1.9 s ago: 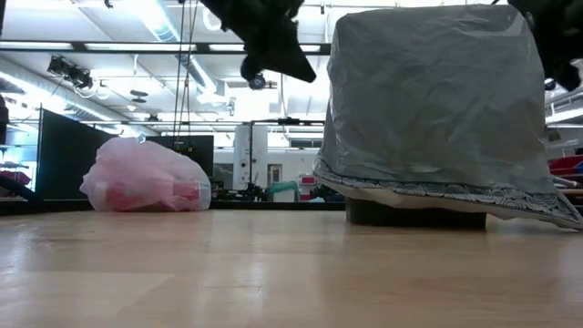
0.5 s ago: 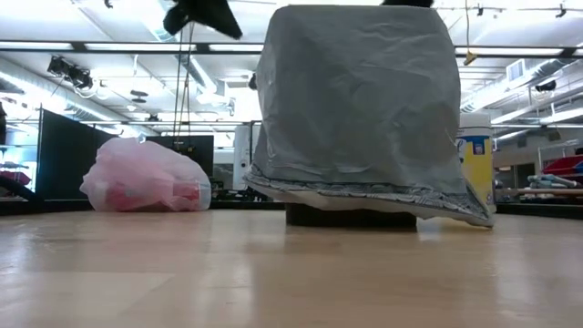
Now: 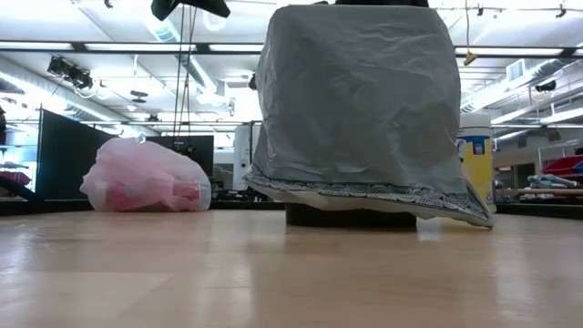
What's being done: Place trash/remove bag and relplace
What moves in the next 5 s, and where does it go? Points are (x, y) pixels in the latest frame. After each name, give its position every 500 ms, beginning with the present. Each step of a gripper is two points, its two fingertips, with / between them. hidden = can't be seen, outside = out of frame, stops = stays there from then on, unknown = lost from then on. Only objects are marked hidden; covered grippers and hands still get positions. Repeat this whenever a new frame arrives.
black trash bin: (355, 119) (354, 119) (347, 120) (339, 121) (339, 120) (336, 121) (333, 122) (333, 122) (333, 122) (339, 115) (322, 107)
gray trash bag with patterned rim: (362, 115) (362, 111) (355, 109) (347, 102) (350, 93) (348, 96) (344, 99) (341, 103) (340, 107) (346, 102) (330, 95)
left gripper: (225, 16)/(230, 13) (224, 18)/(228, 14) (223, 17)/(228, 13) (223, 12)/(227, 9) (223, 12)/(228, 8) (225, 18)/(229, 14) (226, 23)/(231, 20) (236, 24)/(240, 20) (245, 24)/(250, 19) (248, 27)/(253, 22) (238, 28)/(242, 23)
right gripper: (346, 38)/(387, 42) (322, 31)/(362, 40) (313, 34)/(340, 43) (319, 31)/(327, 35) (316, 14)/(323, 18) (319, 21)/(327, 25) (328, 32)/(335, 36) (341, 36)/(348, 40) (353, 40)/(361, 43) (379, 51)/(386, 53) (353, 27)/(365, 29)

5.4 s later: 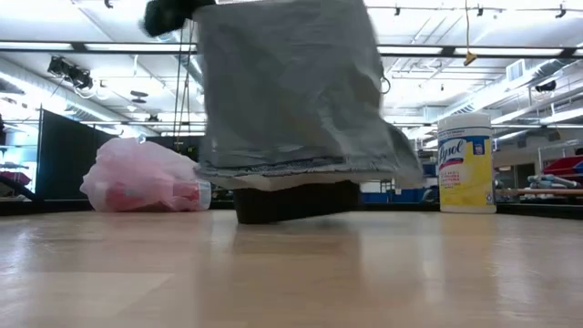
black trash bin: (291, 110) (298, 120) (302, 127) stops
gray trash bag with patterned rim: (297, 97) (303, 106) (306, 112) (306, 112) (306, 112) (307, 115) (309, 115) (310, 115) (310, 115) (309, 117) (308, 120)
left gripper: (228, 27)/(231, 23) (201, 47)/(205, 42) (186, 83)/(189, 78) (195, 129)/(199, 125) (221, 146)/(225, 142) (230, 195)/(236, 190) (219, 203)/(225, 199) (203, 208)/(210, 204) (240, 166)/(245, 161) (237, 182)/(242, 177) (228, 188)/(234, 182)
right gripper: (314, 9)/(332, 11) outside outside outside outside outside outside (398, 30)/(403, 34) (408, 60)/(414, 62) stops

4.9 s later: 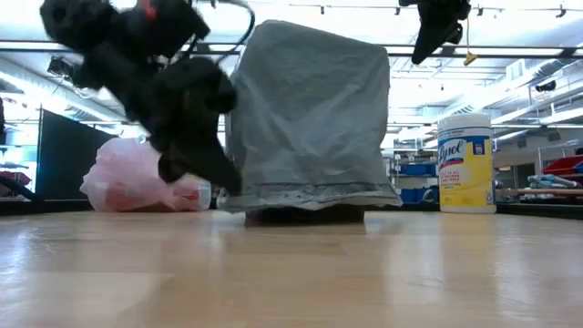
black trash bin: (307, 127) (307, 127) (307, 127) (308, 126) (314, 121) (319, 121) stops
gray trash bag with patterned rim: (308, 118) (308, 124) (308, 124) (309, 122) (317, 117) stops
left gripper: (234, 194)/(240, 190) (214, 155)/(221, 147) (226, 104)/(232, 100) (228, 114)/(234, 111) (235, 112)/(241, 108) (233, 107)/(239, 103) (222, 93)/(226, 89) (216, 63)/(219, 59) (209, 34)/(212, 30) (184, 53)/(186, 48) (167, 89)/(169, 84)
right gripper: (412, 61)/(417, 64) (403, 67)/(409, 69) (378, 81)/(384, 83) (370, 103)/(376, 106) (383, 97)/(390, 100) (397, 87)/(403, 90) (413, 58)/(418, 61) (447, 34)/(451, 35) (480, 10)/(484, 10) (471, 19)/(473, 22) (463, 31)/(465, 36)

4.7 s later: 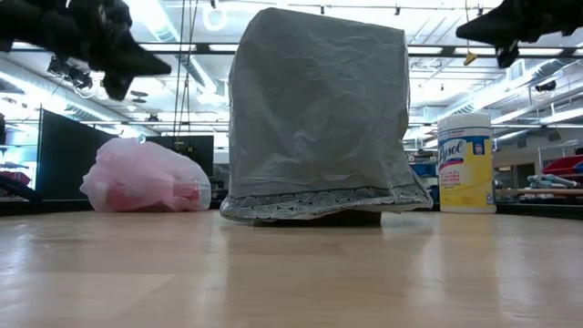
left gripper: (169, 73)/(170, 68) (166, 99)/(168, 94) (151, 96)/(153, 91) (145, 99)/(148, 93) (150, 98)/(152, 93) (153, 95)/(155, 89) (153, 90)/(156, 85) stops
right gripper: (455, 31)/(457, 36) (468, 30)/(469, 36) (459, 48)/(461, 54) (449, 79)/(451, 85) (445, 109)/(448, 114) (444, 126)/(447, 131) (443, 133)/(445, 138) stops

